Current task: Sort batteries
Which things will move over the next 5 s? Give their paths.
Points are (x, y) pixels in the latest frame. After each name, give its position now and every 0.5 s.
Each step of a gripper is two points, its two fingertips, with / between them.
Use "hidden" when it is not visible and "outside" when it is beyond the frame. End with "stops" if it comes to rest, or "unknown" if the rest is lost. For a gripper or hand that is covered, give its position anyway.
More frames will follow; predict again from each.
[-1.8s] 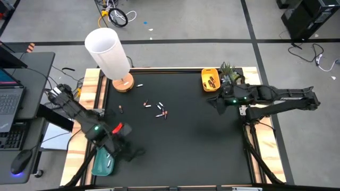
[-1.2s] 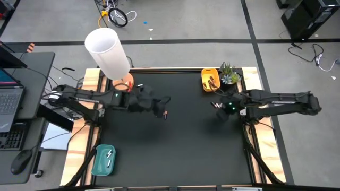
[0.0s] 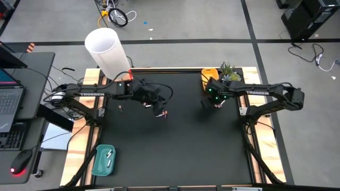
black and copper battery: (215, 106) hidden hidden hidden hidden hidden (203, 103) stops
right gripper: (214, 107)/(212, 104) (214, 107)/(213, 104) (215, 108)/(213, 104) (216, 108)/(214, 104) (215, 108)/(213, 104) (210, 106)/(208, 102) (202, 99)/(201, 94) (202, 102)/(200, 97) (201, 104)/(199, 100) stops

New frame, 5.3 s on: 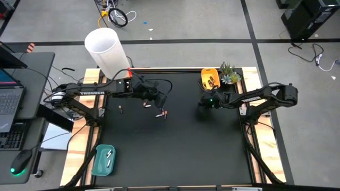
black and copper battery: (200, 103) (192, 93) hidden hidden hidden hidden (207, 86) (207, 86) (207, 86) (207, 86) hidden
right gripper: (199, 105)/(199, 102) (194, 93)/(194, 90) (207, 85)/(207, 83) (209, 87)/(208, 85) (207, 86)/(206, 82) (212, 95)/(211, 91) (216, 104)/(215, 100) (214, 108)/(213, 104) (213, 109)/(212, 105) (216, 108)/(215, 105) (215, 106)/(214, 103)

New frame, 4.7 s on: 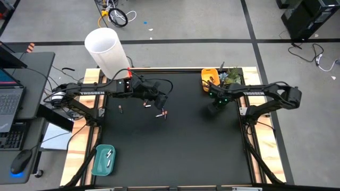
silver and black battery: hidden hidden hidden hidden (189, 85) (187, 84) (186, 87) (186, 89) (185, 93) stops
left gripper: (161, 103)/(162, 100) (161, 103)/(162, 100) (162, 103)/(163, 99) (162, 103)/(163, 99) (170, 99)/(171, 95) (178, 95)/(179, 92) (183, 95)/(182, 91) (185, 95)/(184, 90) (185, 92)/(185, 87) (186, 93)/(186, 89) (187, 92)/(187, 90)
right gripper: (217, 108)/(216, 105) (213, 105)/(212, 102) (208, 102)/(207, 100) (200, 97)/(200, 95) (190, 86)/(190, 84) (187, 85)/(187, 83) (186, 88)/(186, 86) (185, 91)/(185, 89) (185, 93)/(185, 91) stops

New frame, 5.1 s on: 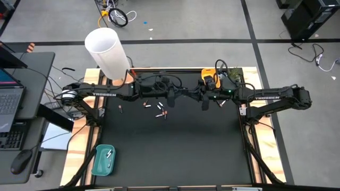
silver and black battery: (184, 92) (180, 91) hidden hidden hidden hidden hidden hidden hidden hidden (108, 147)
left gripper: (187, 92)/(187, 90) (181, 92)/(181, 90) (149, 113)/(149, 111) (119, 139)/(121, 137) (110, 153)/(112, 152) (108, 153)/(110, 152) (106, 152)/(108, 152) (106, 155)/(110, 154) (107, 157)/(111, 156) (114, 153)/(119, 151) (148, 124)/(149, 120)
right gripper: (183, 94)/(184, 89) (186, 97)/(185, 92) (188, 94)/(188, 90) (189, 93)/(190, 88) (188, 93)/(190, 89) (188, 92)/(189, 89) (188, 92)/(189, 88) (187, 91)/(189, 88) (187, 91)/(188, 88) (189, 92)/(190, 89) (202, 101)/(202, 97)

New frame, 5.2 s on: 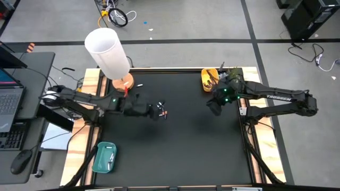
black and copper battery: hidden hidden hidden (219, 104) (219, 104) hidden hidden hidden (195, 107) stops
right gripper: (207, 105)/(206, 101) (212, 109)/(210, 106) (212, 105)/(211, 101) (217, 105)/(215, 101) (215, 105)/(213, 102) (207, 106)/(206, 102) (202, 107)/(201, 103) (197, 109)/(196, 104) (194, 110)/(193, 105) (193, 109)/(193, 106) (194, 107)/(194, 105)

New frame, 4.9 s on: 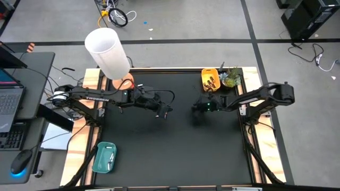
black and copper battery: (194, 108) hidden hidden hidden (214, 85) (214, 85) hidden hidden hidden hidden hidden
left gripper: (164, 113)/(165, 109) (164, 113)/(165, 108) (164, 112)/(166, 108) (164, 112)/(166, 108) (164, 112)/(166, 108) (163, 113)/(165, 108) (159, 115)/(160, 110) (152, 119)/(154, 115) (153, 120)/(154, 116) (158, 119)/(159, 115) (160, 118)/(161, 114)
right gripper: (193, 109)/(193, 107) (200, 97)/(199, 95) (207, 85)/(206, 83) (210, 85)/(210, 83) (213, 86)/(211, 83) (209, 86)/(207, 82) (200, 90)/(200, 86) (193, 97)/(194, 93) (192, 99)/(193, 95) stops

